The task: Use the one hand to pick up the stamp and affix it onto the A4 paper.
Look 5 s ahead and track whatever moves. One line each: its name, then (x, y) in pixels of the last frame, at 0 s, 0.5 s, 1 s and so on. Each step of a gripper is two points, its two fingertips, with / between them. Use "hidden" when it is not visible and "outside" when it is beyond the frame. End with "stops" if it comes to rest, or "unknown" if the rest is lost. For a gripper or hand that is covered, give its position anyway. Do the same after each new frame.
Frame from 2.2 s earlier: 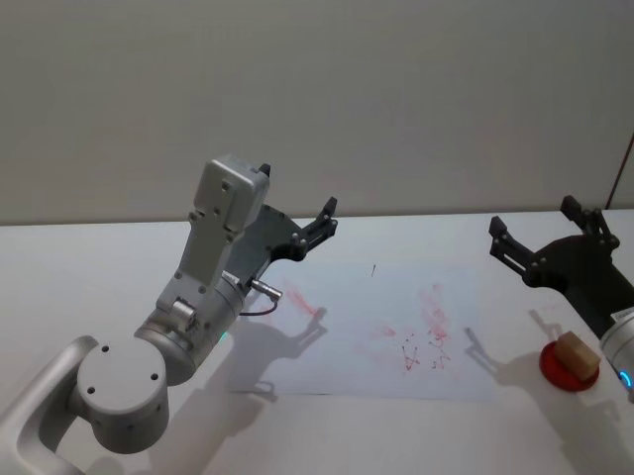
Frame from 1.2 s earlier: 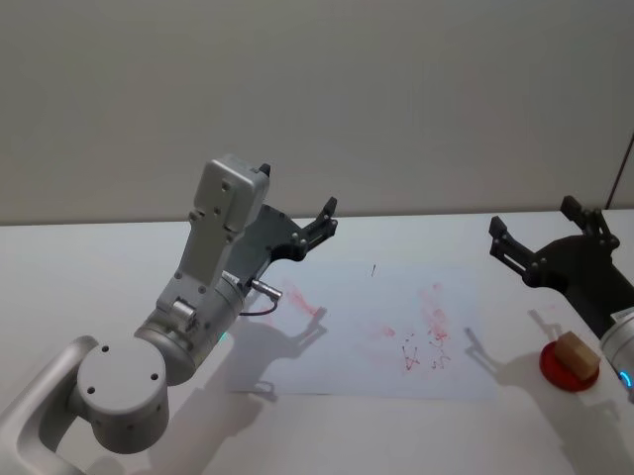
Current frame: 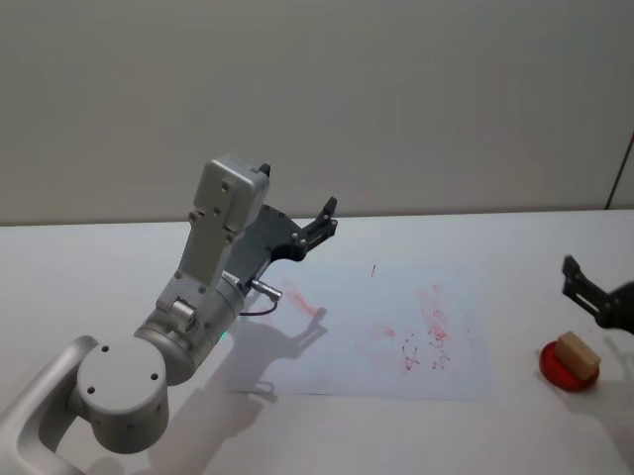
wooden stamp: (577, 357) (577, 357) (577, 357) (577, 357) (577, 357) (577, 356) (577, 353) (560, 346) (516, 331) (472, 317) (449, 324)
robot's right gripper: (565, 264)/outside (589, 320)/outside (575, 358)/outside (558, 367)/(621, 341) (551, 365)/(604, 342) (561, 359)/(587, 347) (568, 357)/(581, 351) (565, 333)/(579, 327) (527, 283)/(541, 276) (463, 298)/(476, 290) (432, 333)/(443, 324)

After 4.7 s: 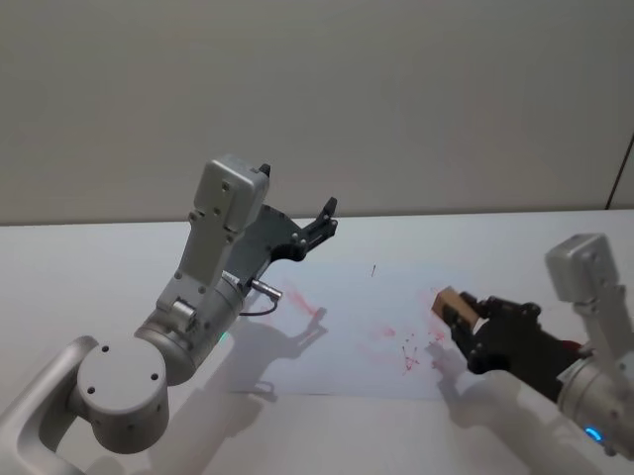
wooden stamp: (455, 311) (445, 333) (436, 355) (443, 331) (449, 307) (505, 280) (567, 282) (577, 306) (581, 327) (576, 341) (578, 352)
white A4 paper: (361, 329) (361, 329) (361, 329) (365, 324) stops
robot's right gripper: (448, 314)/(460, 306) (427, 342)/(438, 333) (429, 358)/(440, 350) (432, 366)/(443, 357) (438, 325)/(450, 318) (492, 251)/(506, 246) (558, 284)/(573, 279) (578, 307)/(592, 302) (568, 332)/(582, 326) (566, 344)/(579, 338) (561, 349)/(587, 337)

